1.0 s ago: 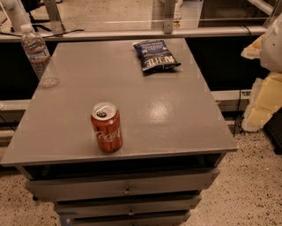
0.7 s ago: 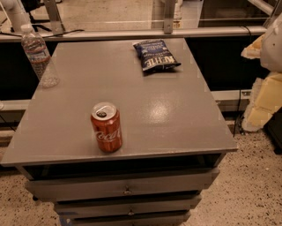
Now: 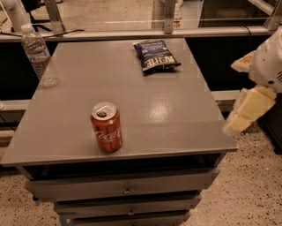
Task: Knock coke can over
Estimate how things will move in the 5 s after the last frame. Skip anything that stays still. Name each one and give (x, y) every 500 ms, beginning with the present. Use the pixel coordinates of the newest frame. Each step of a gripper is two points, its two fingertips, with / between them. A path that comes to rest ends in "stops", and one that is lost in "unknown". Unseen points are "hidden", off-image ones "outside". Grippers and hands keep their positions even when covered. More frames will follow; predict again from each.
red Coca-Cola can: (107, 128) (107, 128) (107, 128) (107, 128) (107, 128) (107, 128) (108, 128) (113, 123) (129, 108) (136, 86) (140, 75)
robot gripper: (227, 132)/(232, 66) (187, 135)/(199, 77) (152, 142)/(169, 85) (121, 149)/(142, 91) (89, 157)/(115, 98) (84, 161)/(106, 109) (89, 153)/(102, 120) (100, 141)/(107, 120) (119, 126)/(123, 106) (132, 106)/(133, 86) (142, 97)/(139, 78)

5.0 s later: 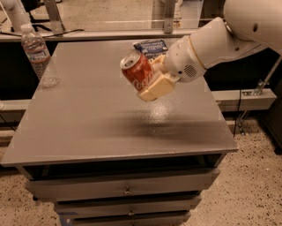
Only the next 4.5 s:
red Coca-Cola can: (140, 75) (143, 92) (145, 109) (149, 120) (154, 118) (158, 116) (160, 116) stops
robot gripper: (142, 97)/(139, 78) (149, 110)/(145, 92) (156, 123)/(151, 105) (162, 131)/(157, 113) (169, 128)/(161, 111) (173, 125)/(165, 109) (178, 129)/(163, 102) (184, 134)/(159, 91) (189, 136)/(155, 80) (198, 132)/(174, 75)

